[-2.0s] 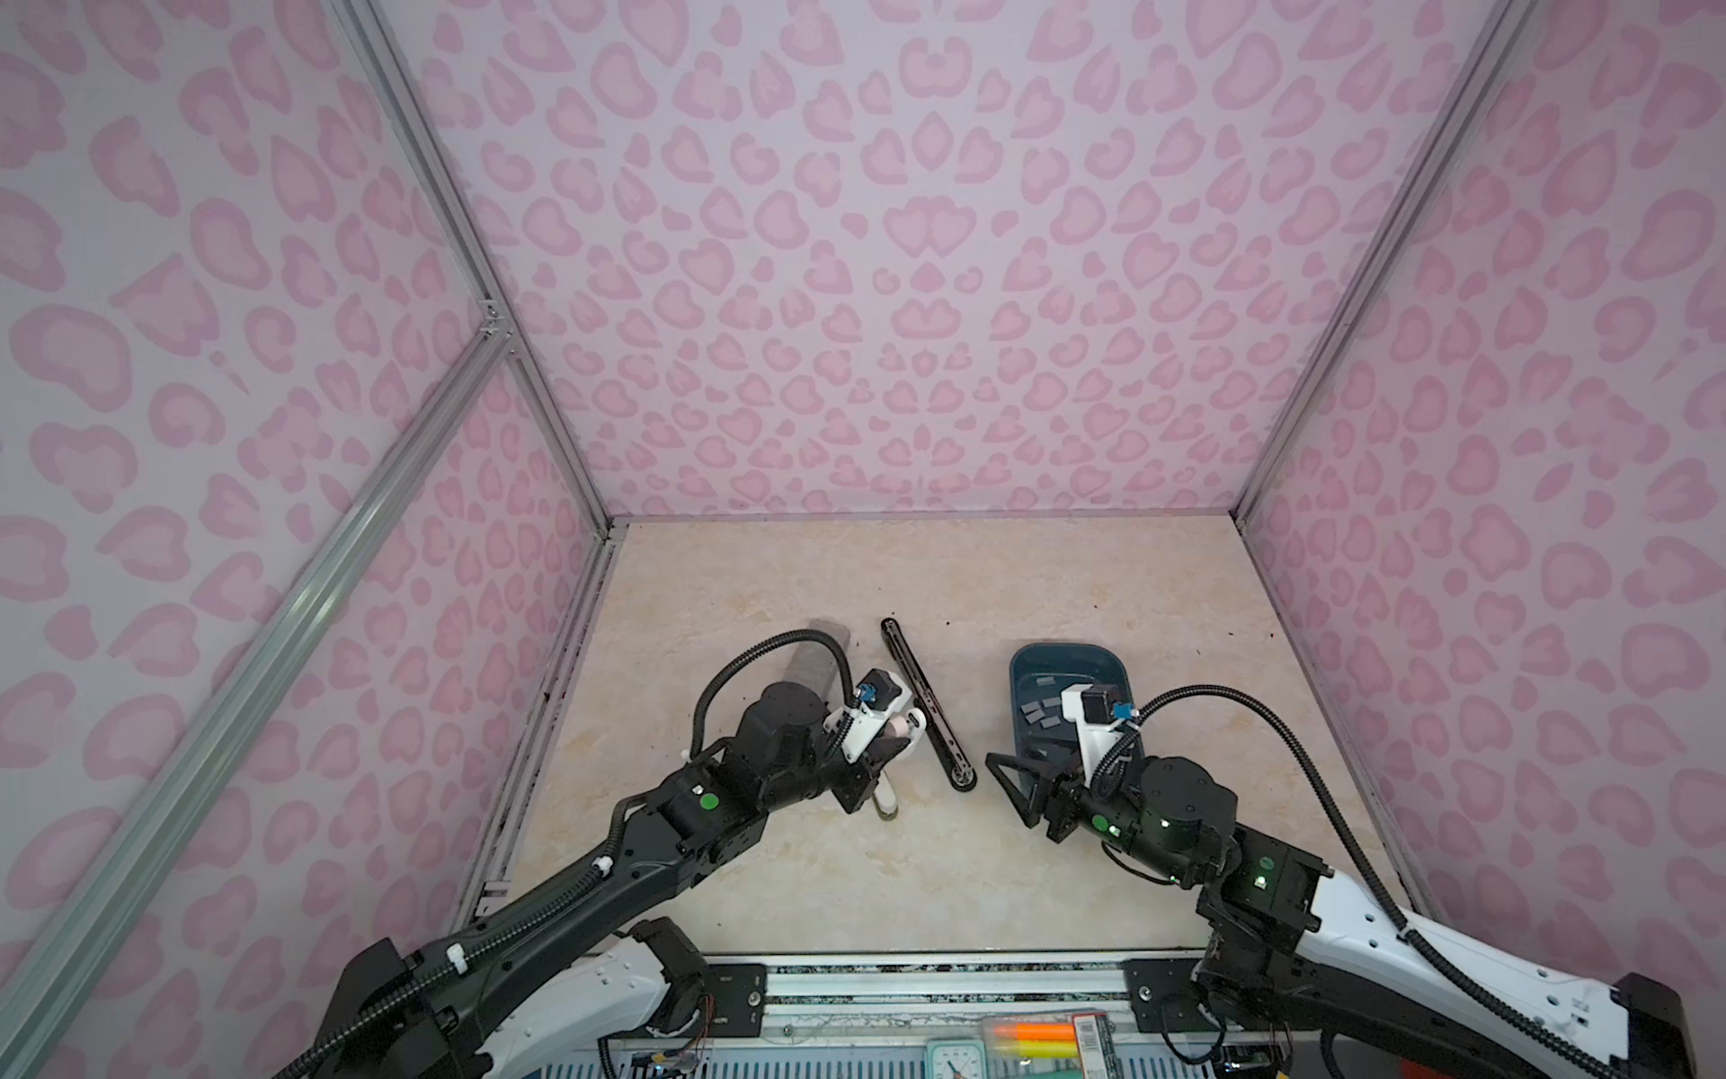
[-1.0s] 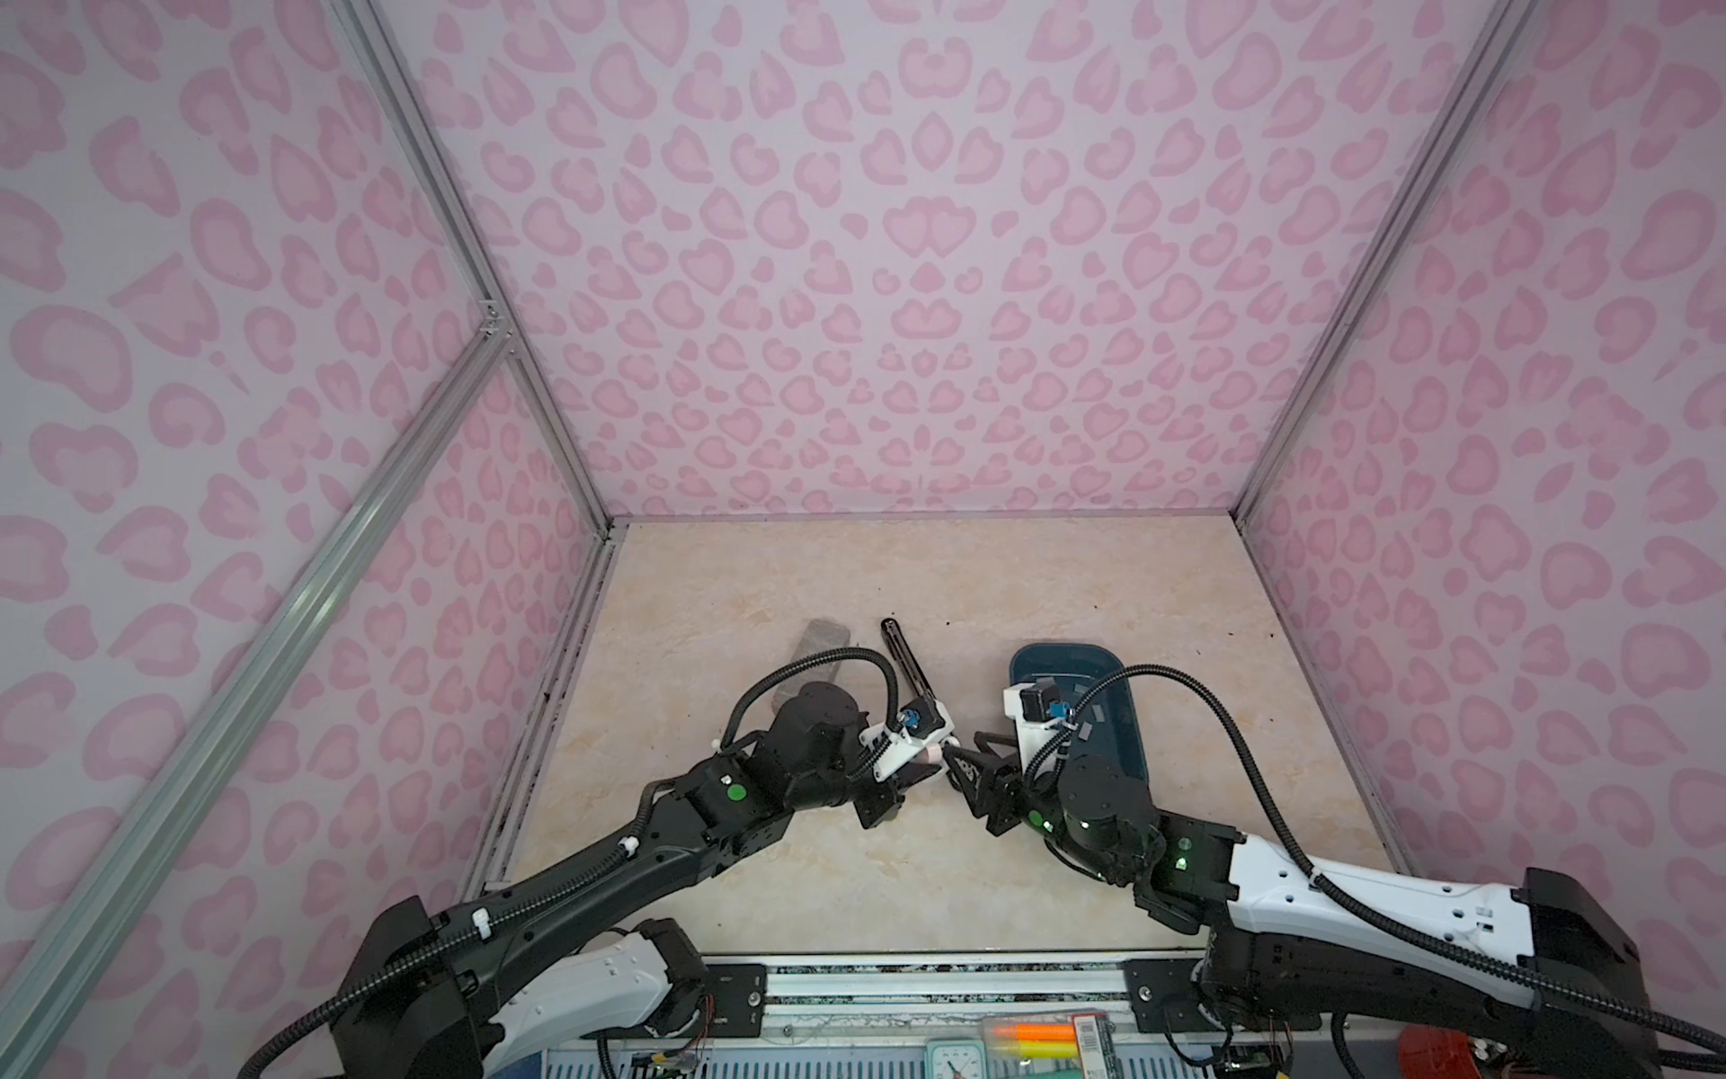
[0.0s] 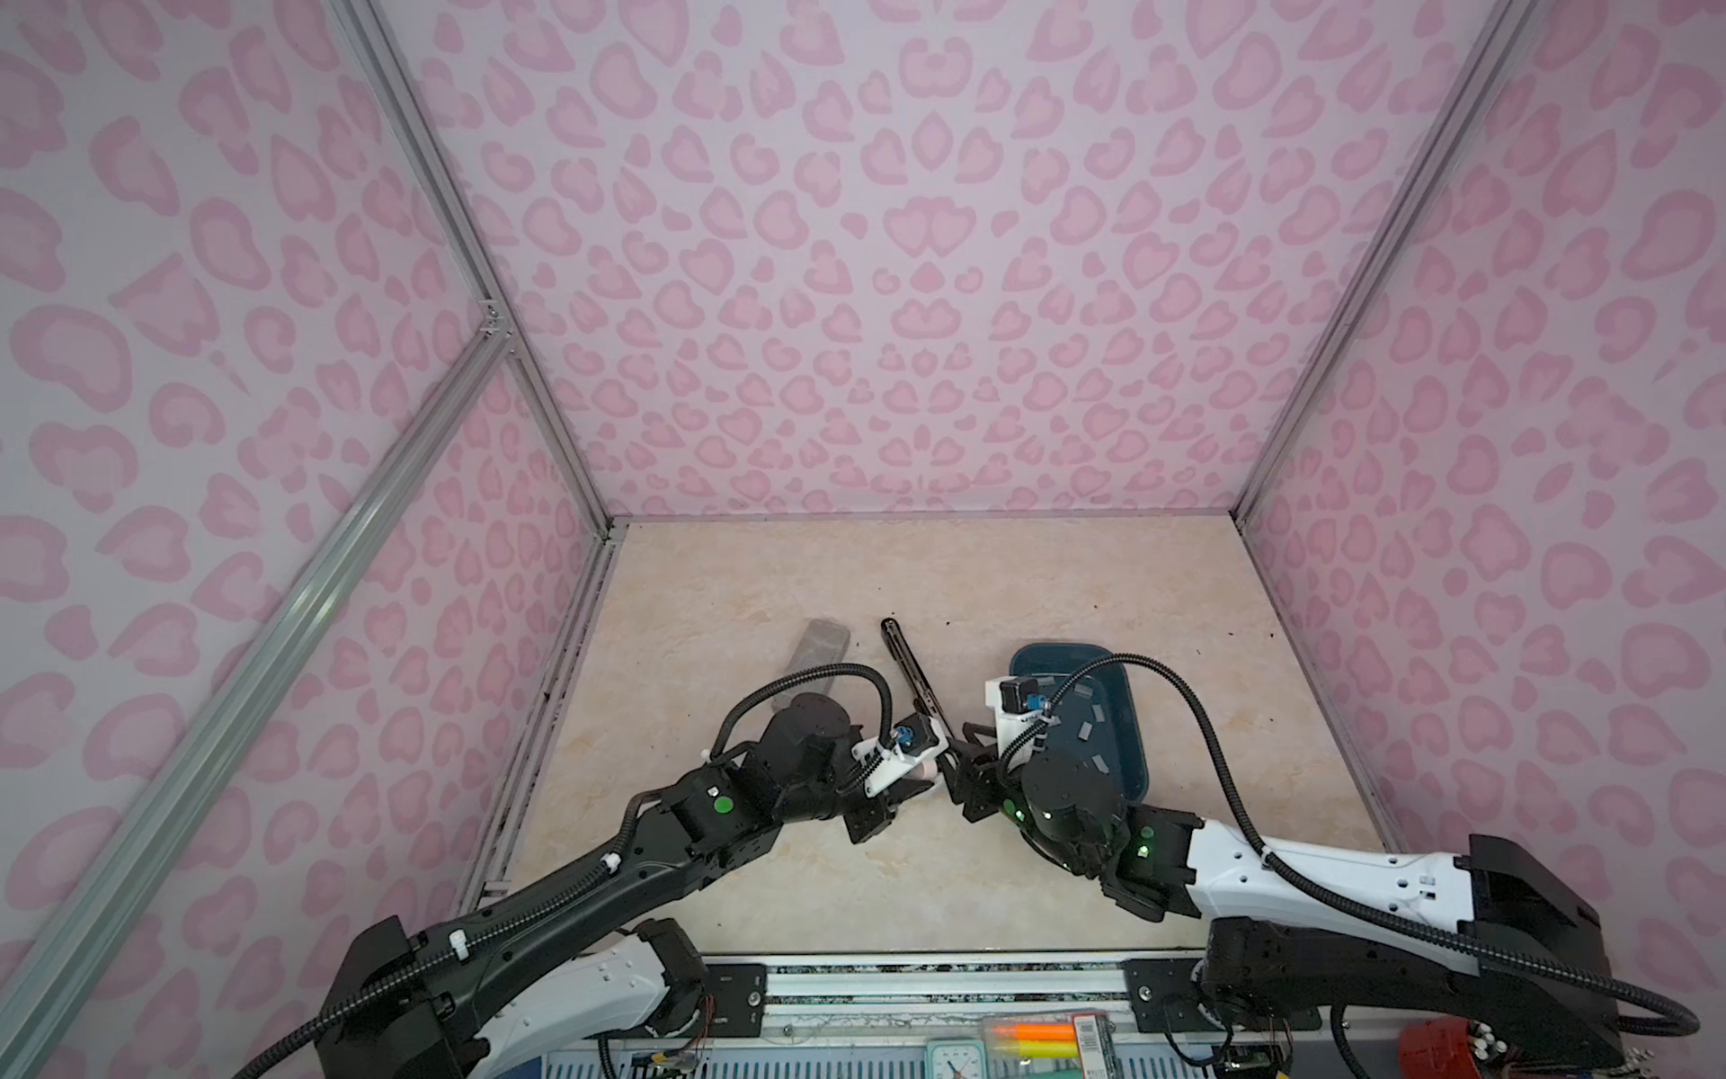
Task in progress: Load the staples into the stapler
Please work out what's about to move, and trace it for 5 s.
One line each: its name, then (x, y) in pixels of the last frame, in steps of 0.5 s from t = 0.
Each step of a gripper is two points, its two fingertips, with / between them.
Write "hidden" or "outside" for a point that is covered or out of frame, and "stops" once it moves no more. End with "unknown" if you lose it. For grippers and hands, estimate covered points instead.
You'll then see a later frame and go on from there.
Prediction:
pink mini stapler: (928, 766) (928, 770) (924, 771) (914, 763) (914, 761) (912, 775) (910, 789) (915, 810) (921, 830) stops
robot's left gripper: (924, 766)/(931, 785) (919, 766)/(926, 785) (914, 762)/(922, 781) (911, 751)/(919, 771) (914, 751)/(923, 770) (879, 742)/(890, 760) (900, 766)/(908, 787) (928, 816)/(929, 840) (929, 823)/(930, 847) stops
robot's right gripper: (934, 738)/(963, 728) (940, 739)/(970, 730) (939, 741)/(972, 730) (918, 761)/(950, 746) (906, 773)/(937, 755) (951, 779)/(990, 746) (961, 855)/(976, 805) (960, 874)/(971, 818) (911, 881)/(920, 823) (904, 870)/(910, 832) (903, 863)/(908, 833)

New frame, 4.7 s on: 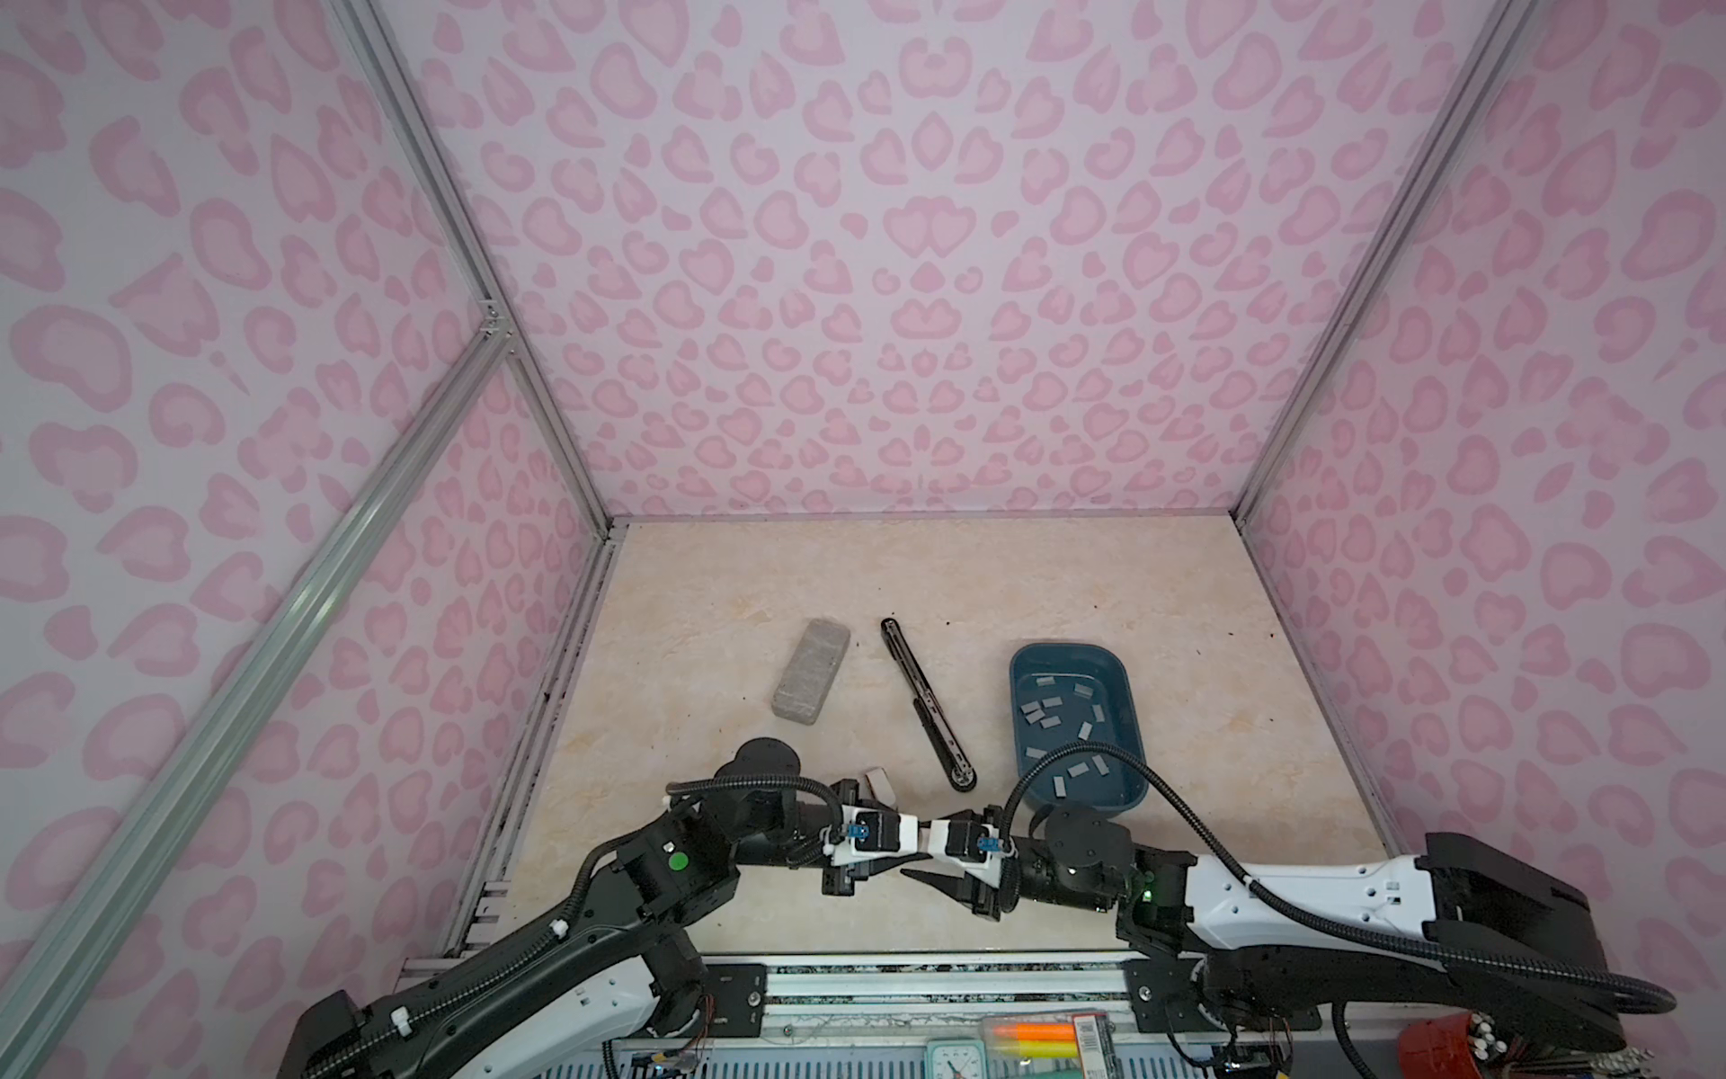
pink mini stapler: (922, 836) (922, 836) (965, 752) (949, 731) hidden hidden hidden hidden (914, 755) stops
robot's left gripper: (929, 830)/(929, 854) (930, 832)/(929, 856) (848, 714)/(898, 786) (786, 674)/(857, 710) (796, 676)/(865, 716) (796, 675)/(865, 712) (758, 670)/(834, 688) stops
robot's right gripper: (902, 872)/(908, 831) (906, 853)/(908, 840) (950, 745)/(962, 735) (926, 741)/(940, 734) (910, 758)/(923, 751) (902, 763)/(917, 755) (901, 766)/(931, 751) (862, 788)/(901, 757) (857, 803)/(888, 770) (868, 803)/(883, 786) (869, 814)/(877, 803)

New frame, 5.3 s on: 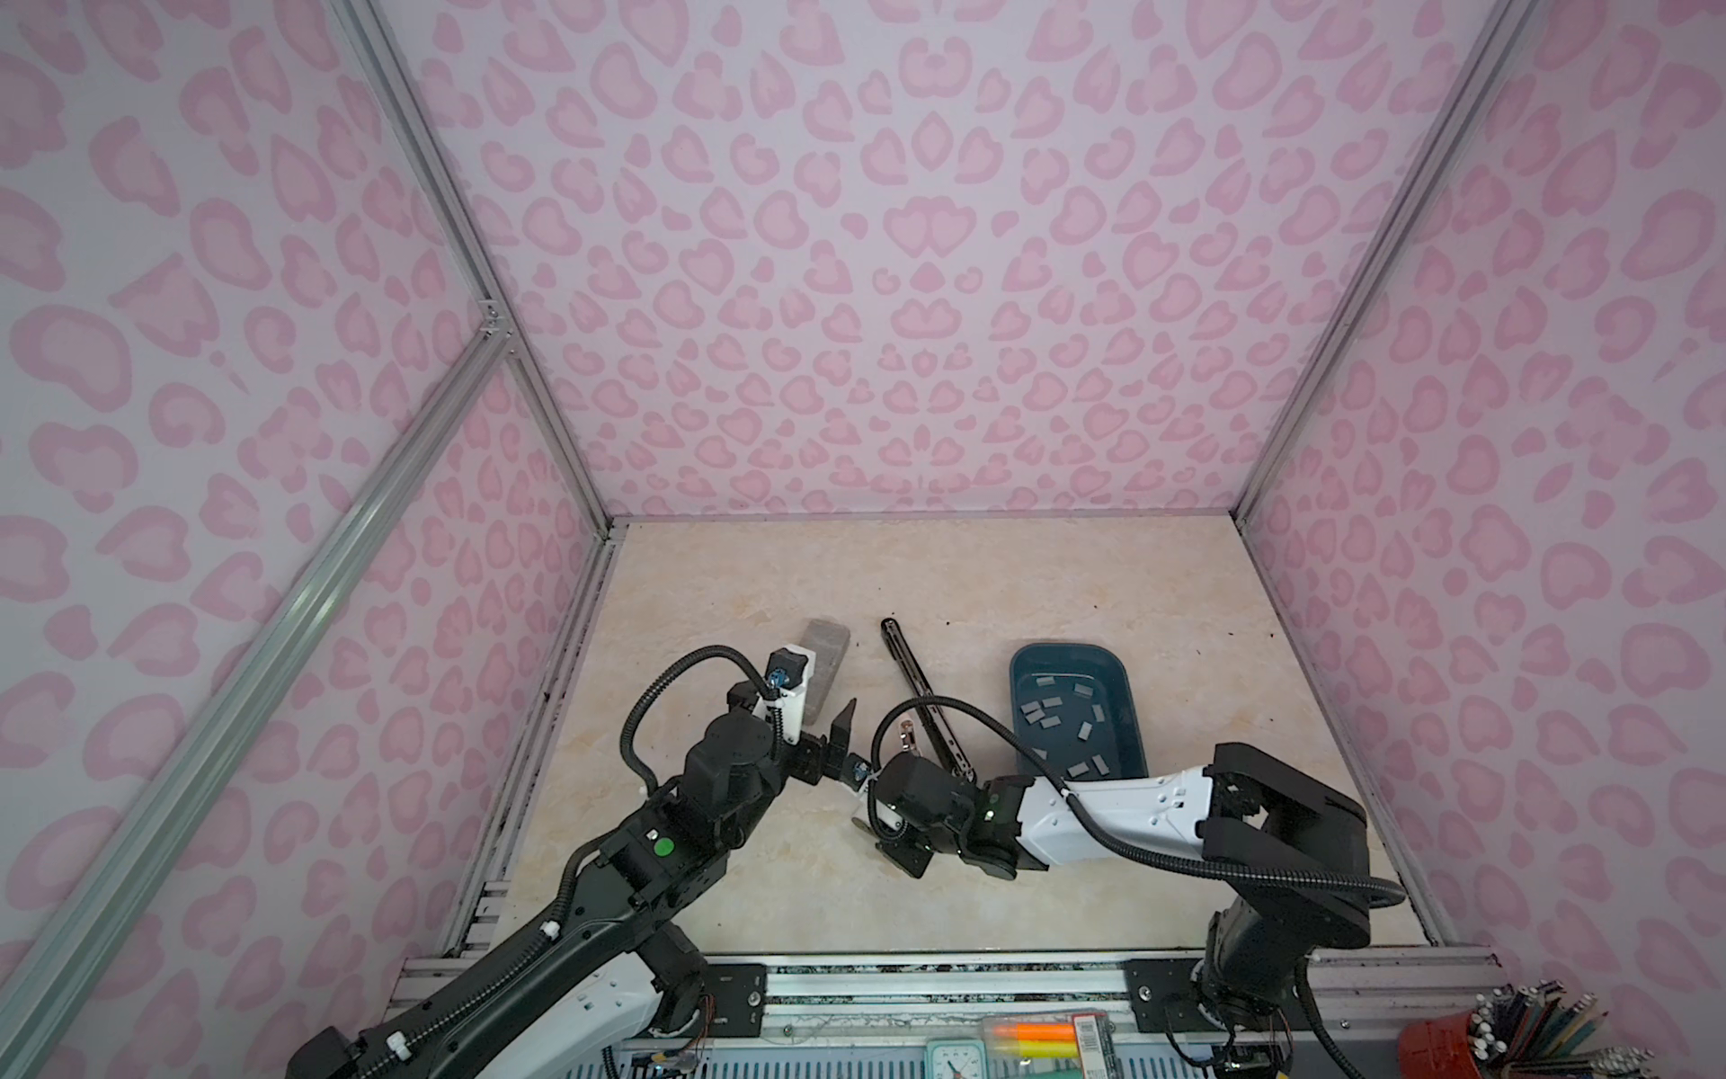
beige mini stapler: (882, 817) (888, 821) (893, 820) (893, 820) (893, 820) hidden hidden (893, 820) (893, 820) hidden (881, 713)
robot's left gripper: (783, 674)/(852, 701) (788, 676)/(857, 705) (796, 675)/(861, 705) (837, 715)/(884, 745) (880, 762)/(914, 795) (902, 786)/(933, 826) (894, 786)/(925, 820) (898, 798)/(919, 821) (899, 805)/(911, 818) (889, 778)/(900, 790) (870, 715)/(884, 728)
robot's right gripper: (875, 829)/(882, 817) (891, 839)/(912, 800) (907, 823)/(927, 789) (947, 788)/(976, 755) (996, 769)/(1032, 740) (988, 767)/(1025, 739) (987, 768)/(1024, 740) (987, 768)/(1024, 740) (987, 767)/(1024, 739) (992, 759)/(1026, 735) (1002, 744)/(1036, 726)

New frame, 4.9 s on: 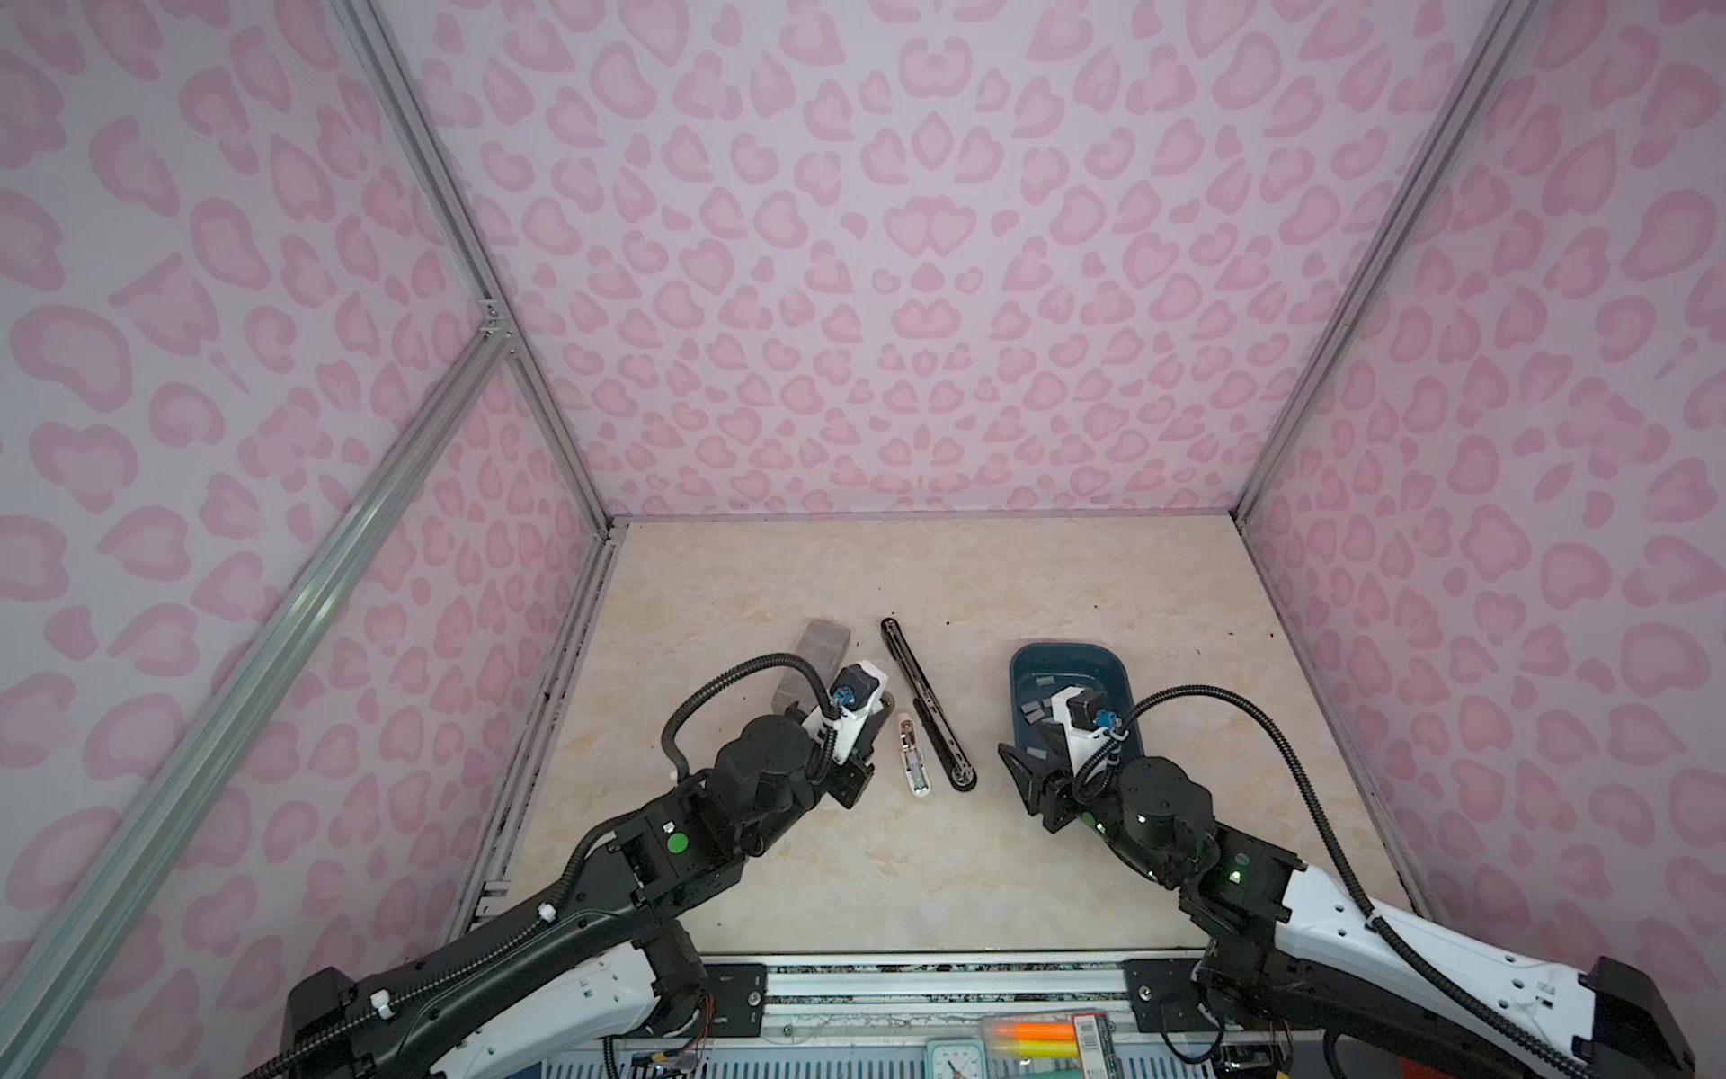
beige mini stapler: (876, 707) (899, 739) (916, 761) (920, 763) (920, 766) (920, 769) stops
robot's left gripper: (873, 700)/(887, 713) (901, 745)/(912, 761) (915, 760)/(924, 777) stops
robot's right gripper: (1000, 747)/(1034, 727) (954, 767)/(984, 749) (929, 771)/(958, 753) (929, 768)/(958, 752) (930, 764)/(960, 748) (932, 761)/(964, 746) (933, 760)/(965, 745) (952, 757)/(985, 740) (935, 778)/(939, 774) (925, 777)/(929, 774) (912, 775)/(915, 772)

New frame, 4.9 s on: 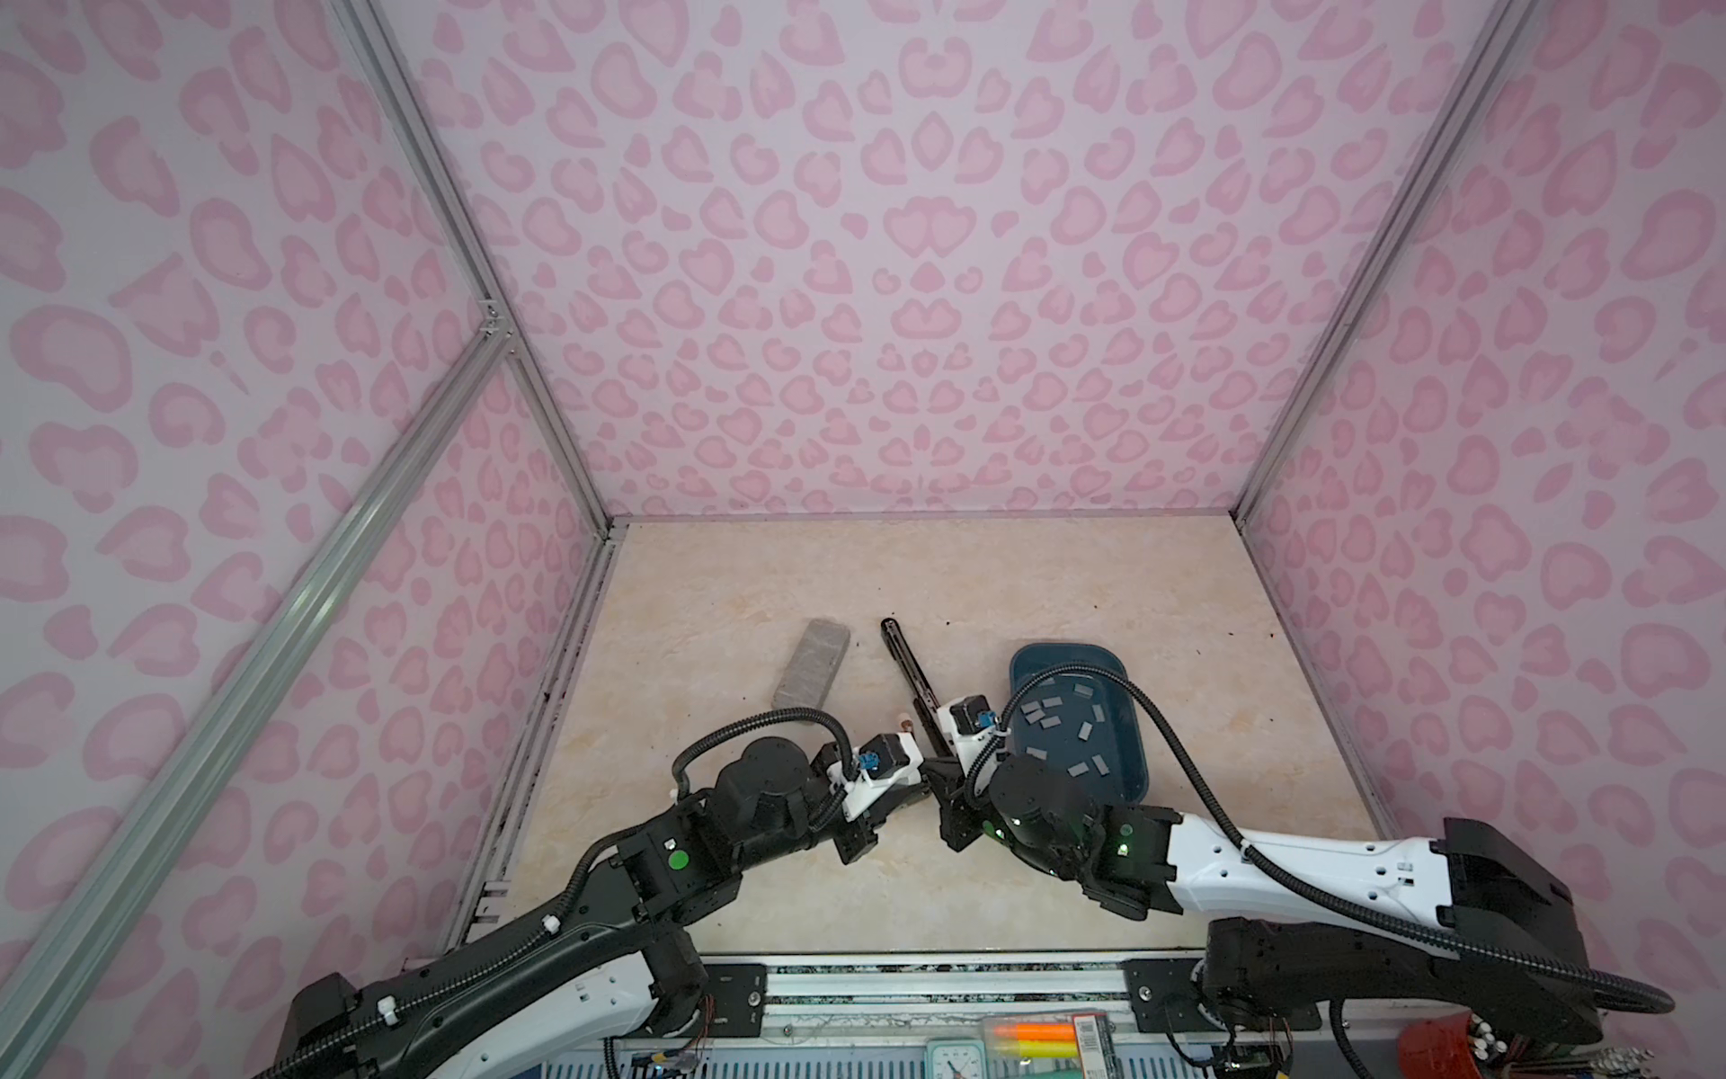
beige mini stapler: (909, 771) (901, 780) (903, 777) (912, 800) (921, 823) (930, 847) (933, 847) (933, 846) (933, 844) (915, 819) (896, 792)
robot's left gripper: (915, 767)/(923, 785) (906, 767)/(915, 786) (904, 763)/(913, 782) (907, 765)/(916, 783) (940, 809)/(943, 831) (949, 837)/(950, 860) (950, 839)/(950, 862) (950, 840)/(950, 863) (948, 840)/(948, 862) (887, 759)/(907, 801) (739, 705)/(803, 728)
robot's right gripper: (917, 769)/(921, 767) (905, 782)/(913, 776) (908, 781)/(922, 770) (953, 809)/(979, 770) (932, 882)/(947, 808) (929, 905)/(931, 839) (919, 894)/(919, 847) (912, 882)/(914, 843) (908, 868)/(910, 845) (907, 800)/(917, 783) (888, 776)/(902, 765)

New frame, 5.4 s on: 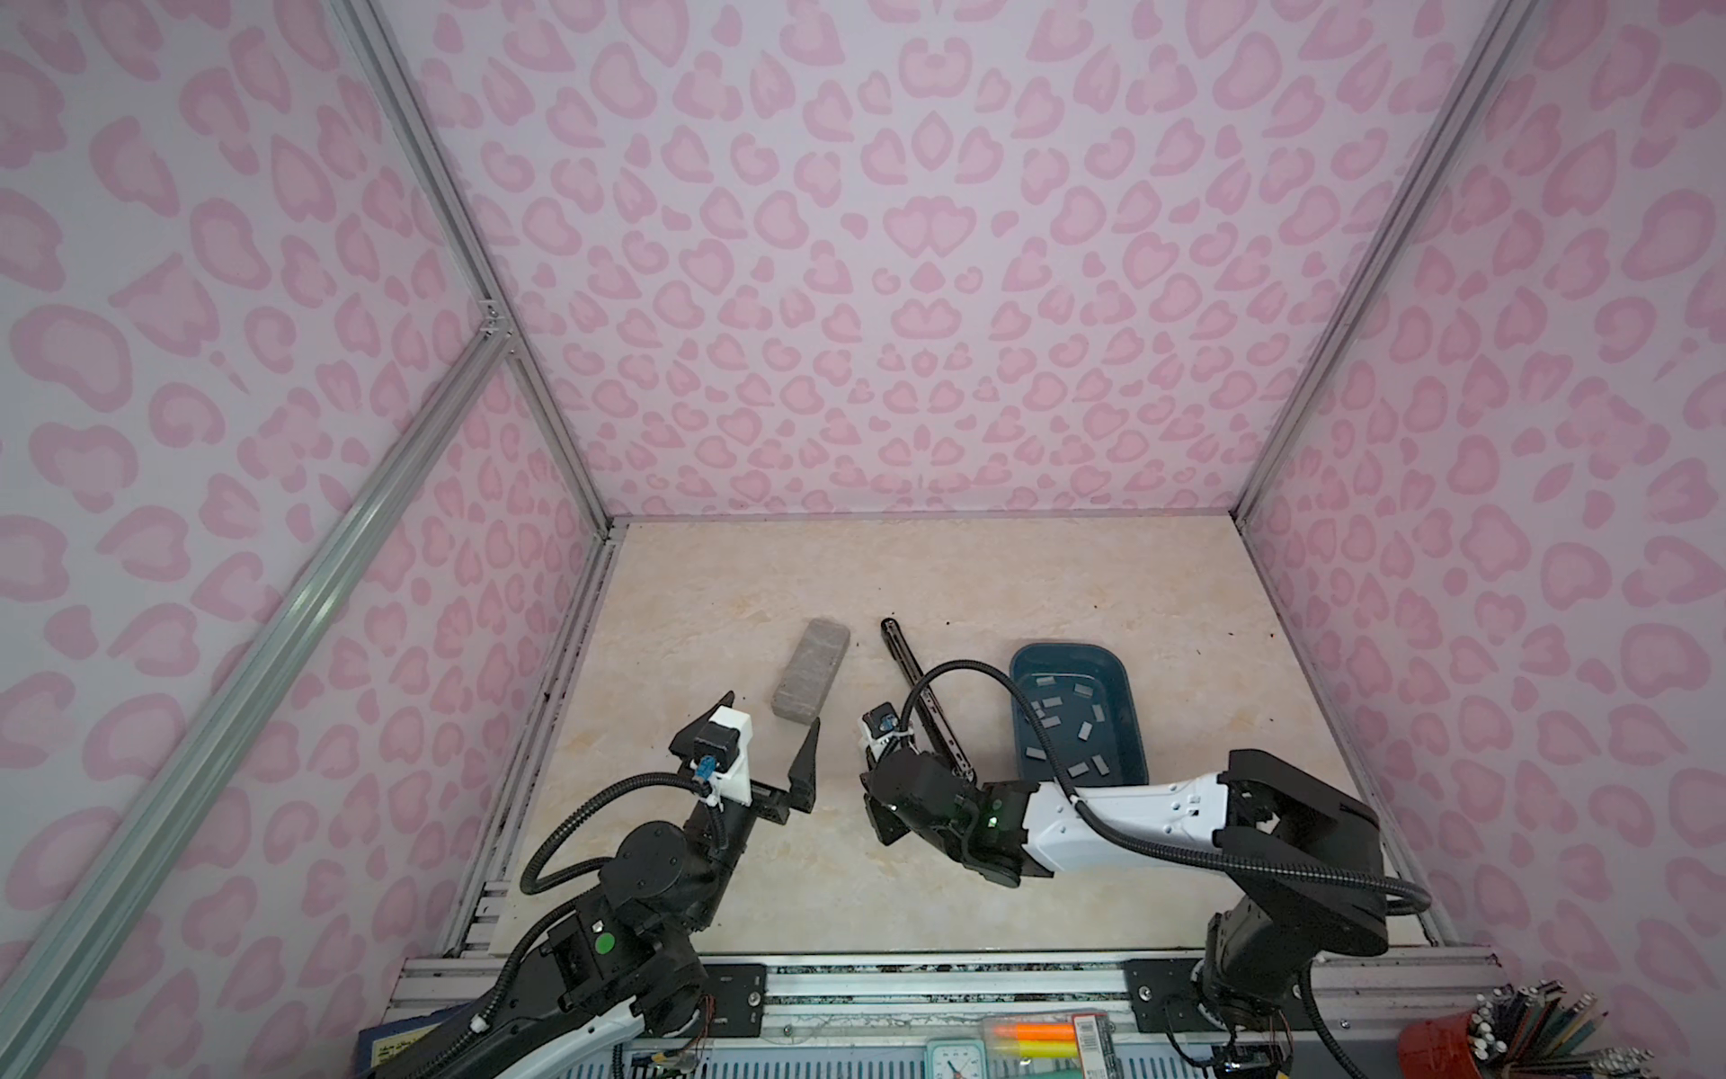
robot's left gripper: (736, 694)/(818, 720) (733, 693)/(815, 719) (740, 693)/(821, 722) (743, 693)/(823, 723) (714, 691)/(796, 698) (699, 686)/(780, 679) (718, 692)/(796, 684) (693, 651)/(763, 622) (748, 657)/(817, 644) stops
robot's right gripper: (864, 776)/(880, 767) (867, 775)/(883, 768) (869, 771)/(885, 764) (860, 776)/(895, 761) (916, 747)/(972, 736) (1008, 695)/(1083, 702) (1099, 678)/(1159, 694) (1077, 626)/(1120, 638) (1064, 667)/(1097, 669) (1072, 661)/(1101, 661) (1073, 682)/(1096, 686)

